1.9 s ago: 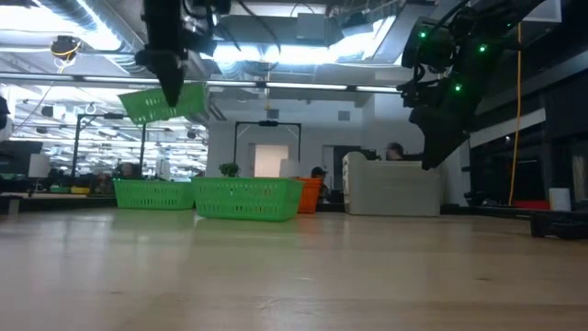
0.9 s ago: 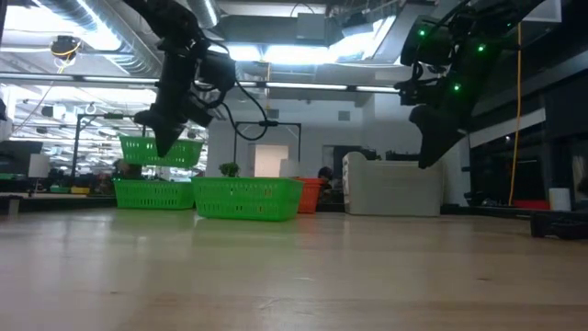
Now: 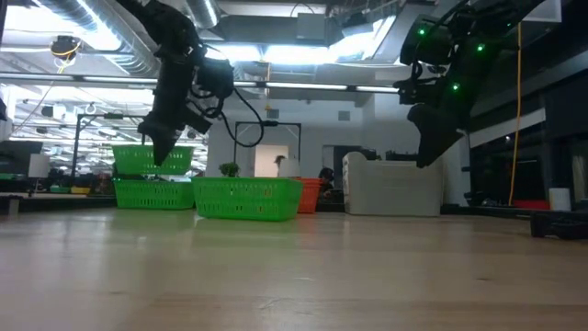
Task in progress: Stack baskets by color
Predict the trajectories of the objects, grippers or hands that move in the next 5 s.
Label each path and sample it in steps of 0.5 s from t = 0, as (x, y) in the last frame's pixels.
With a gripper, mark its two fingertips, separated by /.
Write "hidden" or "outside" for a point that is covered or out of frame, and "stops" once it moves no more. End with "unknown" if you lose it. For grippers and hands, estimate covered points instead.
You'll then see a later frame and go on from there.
green plastic basket: (153, 160) (174, 158) (152, 164) (153, 172) (153, 183) (153, 191) stops
green plastic basket: (247, 199) (247, 199) (247, 199) (247, 199) (247, 199) (247, 199) (247, 199) (247, 199) (247, 199) (197, 145) (174, 144)
robot's left gripper: (163, 167)/(163, 167) (188, 164)/(188, 164) (161, 171)/(161, 171) (163, 178)/(163, 178) (158, 178)/(157, 178) (172, 167)/(171, 168) (252, 147)/(250, 146) (256, 153)/(253, 153) (250, 193)/(245, 196) (194, 160)/(194, 160) (157, 137)/(157, 137)

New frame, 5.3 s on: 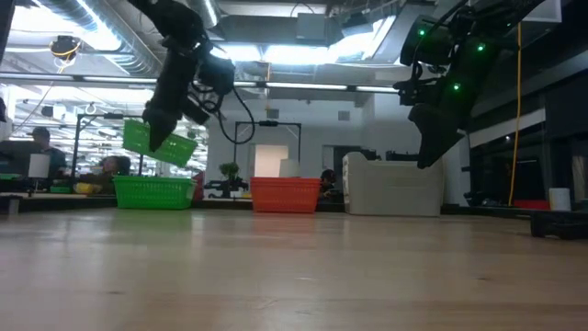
green plastic basket: (160, 143) (160, 159) (158, 174) (156, 188) (153, 188) stops
stack of orange baskets: (285, 195) (285, 195) (285, 195) (285, 195) (285, 195) (285, 195) (285, 195) (285, 195) (278, 195) (263, 194) (256, 194)
robot's left gripper: (154, 152)/(154, 152) (154, 170)/(154, 170) (160, 170)/(159, 172) (164, 163)/(164, 165) (130, 188)/(128, 190) (125, 184)/(124, 187) (188, 168)/(188, 170) (279, 160)/(281, 160) (257, 183)/(260, 184) (236, 181)/(238, 183) (279, 154)/(281, 155)

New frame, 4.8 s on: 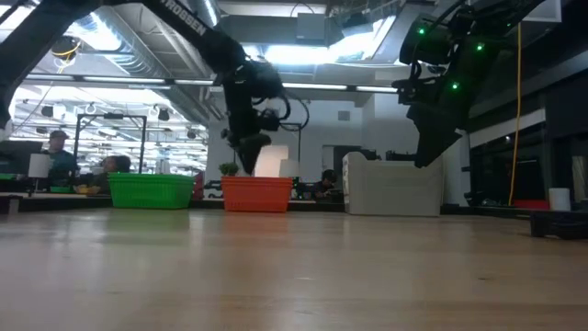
light grey plastic bin: (392, 186) (392, 186) (392, 186) (386, 186) (380, 186) (373, 186) (382, 186) stops
robot's left gripper: (249, 174)/(251, 175) (321, 131)/(323, 131) (250, 126)/(252, 126) (197, 91)/(199, 92) (182, 78)/(184, 80) (166, 96)/(167, 98) (163, 100)/(164, 102) (164, 99)/(165, 102) (149, 74)/(151, 75) (141, 72)/(142, 67) (173, 100)/(171, 96)
robot's right gripper: (417, 167)/(422, 165) (433, 172)/(441, 169) (367, 128)/(376, 129) (344, 171)/(351, 170) (339, 171)/(345, 170) (374, 171)/(379, 168) (375, 171)/(380, 168) (370, 170)/(375, 167) (372, 117)/(378, 117) (416, 74)/(415, 84) (443, 77)/(433, 91)

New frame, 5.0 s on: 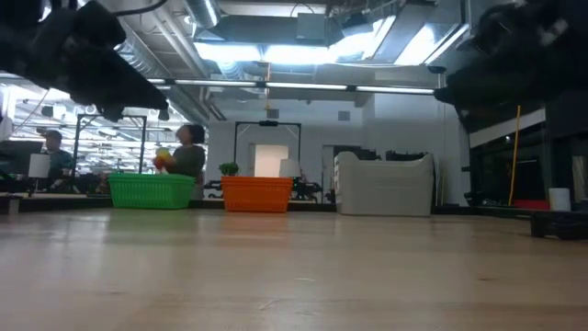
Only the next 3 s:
robot's left gripper: (173, 100)/(171, 96) (157, 100)/(155, 98) (149, 95)/(147, 92) stops
robot's right gripper: (443, 77)/(433, 91) (460, 65)/(447, 74) (475, 75)/(461, 85) (488, 46)/(471, 58) stops

